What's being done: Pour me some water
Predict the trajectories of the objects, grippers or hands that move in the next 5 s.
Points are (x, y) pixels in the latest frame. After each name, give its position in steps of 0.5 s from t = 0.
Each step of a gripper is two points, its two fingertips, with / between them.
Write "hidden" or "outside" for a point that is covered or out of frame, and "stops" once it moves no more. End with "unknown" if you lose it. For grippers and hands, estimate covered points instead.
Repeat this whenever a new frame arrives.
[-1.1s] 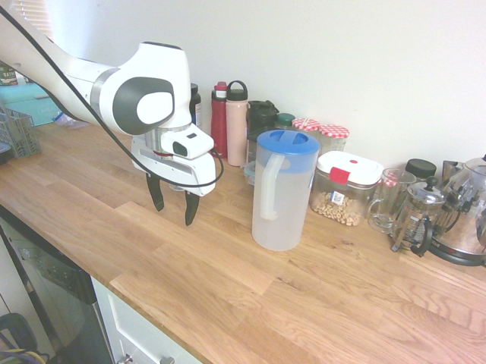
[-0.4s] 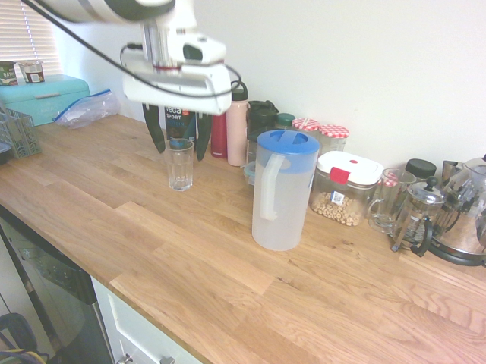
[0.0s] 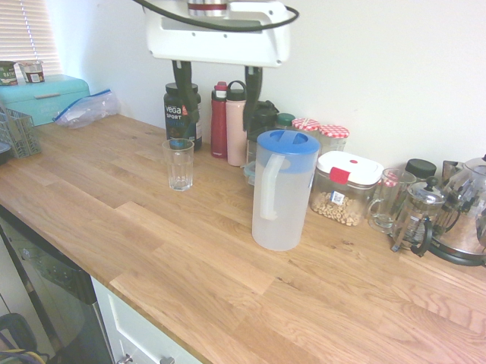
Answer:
translucent pitcher with blue lid: (283, 190) (283, 190) (283, 190) (283, 190) (283, 190) (283, 190) (278, 187) (251, 156) (217, 155) (200, 155) (191, 153)
gripper: (243, 124)/(198, 118) (285, 157)/(242, 148) (294, 176)/(254, 167) (296, 185)/(258, 176) (287, 184)/(267, 179) (281, 183)/(273, 181) (284, 173)/(280, 173) (254, 129)/(250, 129) (219, 124)/(215, 124) (207, 122)/(203, 122) (197, 115)/(193, 116)

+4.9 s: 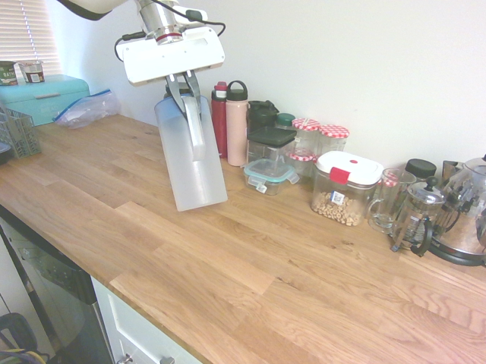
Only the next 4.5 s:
translucent pitcher with blue lid: (191, 152) (189, 154) (191, 160) (193, 162) (197, 158) (202, 152) (207, 146) (242, 167) (268, 177) (267, 201)
gripper: (198, 115)/(194, 116) (195, 115)/(192, 116) (197, 121)/(194, 122) (199, 121)/(196, 122) (196, 120)/(193, 121) (192, 99)/(189, 100) (212, 117)/(208, 117) (242, 151)/(237, 151) (257, 170)/(253, 169) (256, 193)/(252, 192)

